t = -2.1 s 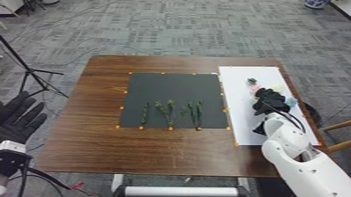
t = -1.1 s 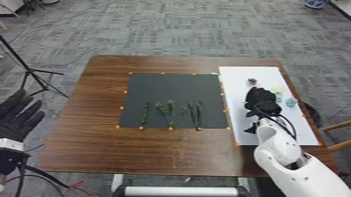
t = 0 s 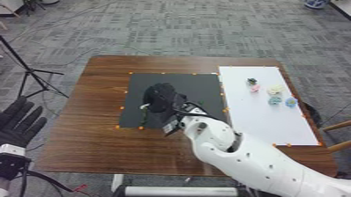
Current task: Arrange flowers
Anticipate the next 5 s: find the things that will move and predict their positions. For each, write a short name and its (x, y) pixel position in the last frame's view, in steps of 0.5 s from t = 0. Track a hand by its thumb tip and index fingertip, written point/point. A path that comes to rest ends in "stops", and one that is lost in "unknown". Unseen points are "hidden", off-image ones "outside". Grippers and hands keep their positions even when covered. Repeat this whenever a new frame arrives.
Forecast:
white flower: (145, 106) (140, 107) (135, 108) (130, 109) (131, 109) (134, 110) (137, 113) (139, 115) stops
left hand: (0, 108)/(24, 98) (2, 105)/(28, 96) (5, 102)/(32, 94) (7, 99)/(36, 91) (4, 99)/(32, 91) (2, 100)/(30, 92) (2, 100)/(30, 92) (2, 101)/(27, 92) (1, 100)/(22, 92) (0, 100)/(16, 91) (0, 101)/(12, 91)
right hand: (149, 109)/(145, 102) (144, 110)/(139, 103) (138, 111)/(134, 103) (133, 112)/(128, 104) (134, 113)/(131, 104) (136, 114)/(133, 105) (137, 116)/(134, 109) (148, 110)/(146, 101) (165, 99)/(164, 87) (182, 89)/(182, 73) (223, 94)/(225, 77)

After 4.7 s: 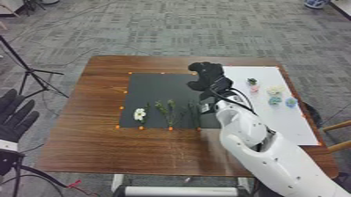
round teal flower: (275, 100) hidden hidden hidden hidden hidden (229, 88) (192, 89) (156, 90) (142, 92) (143, 96)
left hand: (0, 100)/(14, 91) (0, 101)/(10, 92) (0, 103)/(8, 94) (0, 104)/(10, 95) (0, 104)/(12, 95) (0, 104)/(13, 95) (0, 103)/(15, 94) (7, 100)/(27, 92) (13, 97)/(39, 89) (19, 95)/(46, 87) (19, 96)/(46, 87)
right hand: (189, 84)/(190, 67) (247, 101)/(249, 83) (260, 108)/(262, 91) (266, 106)/(268, 91) (263, 104)/(264, 91) (246, 98)/(246, 88) (229, 91)/(227, 84) (193, 94)/(190, 84) (156, 96)/(153, 85) (142, 98)/(138, 86) (144, 102)/(140, 90)

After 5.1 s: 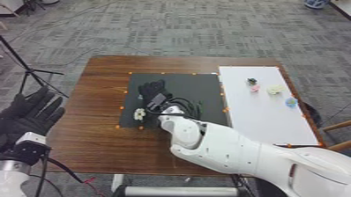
left hand: (19, 96)/(46, 87) (19, 95)/(44, 87) (11, 97)/(38, 89) (4, 99)/(30, 91) (0, 100)/(24, 91) (0, 102)/(24, 92) (0, 104)/(26, 93) (1, 105)/(28, 94) stops
right hand: (144, 103)/(140, 91) (146, 105)/(141, 90) (150, 85)/(153, 67) (212, 80)/(218, 64) (287, 90)/(297, 77) (284, 109)/(291, 98) (285, 110)/(288, 101) (282, 108)/(286, 95) (288, 108)/(293, 96) (291, 106)/(294, 96) (291, 103)/(295, 91)

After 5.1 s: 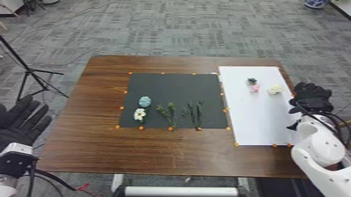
blue flower: hidden (297, 105) (297, 105) (297, 105) (297, 105) (294, 109) (289, 108) (251, 101) (204, 94) (182, 93) (175, 98)
left hand: (1, 106)/(30, 96) (2, 106)/(30, 97) (0, 106)/(28, 96) (2, 105)/(30, 96) (5, 106)/(35, 97) (5, 106)/(35, 97) (5, 106)/(35, 97) (6, 104)/(35, 96) (6, 102)/(35, 94) (8, 101)/(37, 93) (12, 99)/(40, 91)
right hand: (291, 102)/(295, 90) (294, 103)/(302, 90) (307, 97)/(311, 85) (304, 111)/(306, 101) (302, 112)/(298, 105) (299, 112)/(296, 106) (293, 110)/(292, 104) (255, 103)/(253, 96) (209, 95)/(206, 87) (186, 93)/(182, 85) (178, 96)/(175, 89)

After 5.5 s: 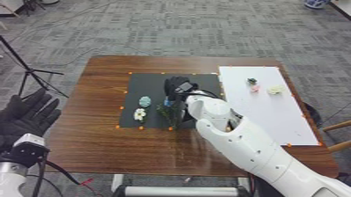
blue flower: (168, 102) (161, 101) stops
pink flower: (254, 89) (254, 89) (254, 89) hidden hidden (252, 94) (241, 95) (238, 96) (236, 99) (235, 97) (227, 87)
left hand: (15, 97)/(43, 90) (12, 99)/(40, 91) (6, 100)/(34, 91) (1, 102)/(29, 94) stops
right hand: (171, 100)/(167, 92) (175, 96)/(171, 86) (203, 85)/(202, 73) (251, 91)/(251, 80) (252, 94)/(252, 82) (253, 97)/(253, 85) (248, 90)/(248, 78) (244, 94)/(241, 85) (239, 101)/(235, 93) (238, 99)/(236, 92) (231, 90)/(229, 82)

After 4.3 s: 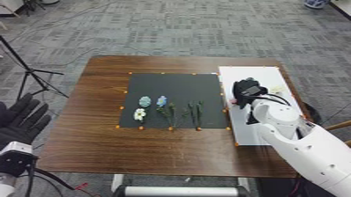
pink flower: (235, 101) (235, 90) (201, 84) (182, 91) (179, 98) (181, 105) stops
right hand: (237, 103)/(235, 96) (239, 93)/(237, 85) (206, 87)/(204, 79) (188, 94)/(183, 85) (185, 101)/(179, 91) (186, 104)/(180, 92) (189, 104)/(183, 90) (235, 87)/(235, 72) (260, 82)/(263, 67) (269, 86)/(271, 71) (271, 90)/(271, 76)

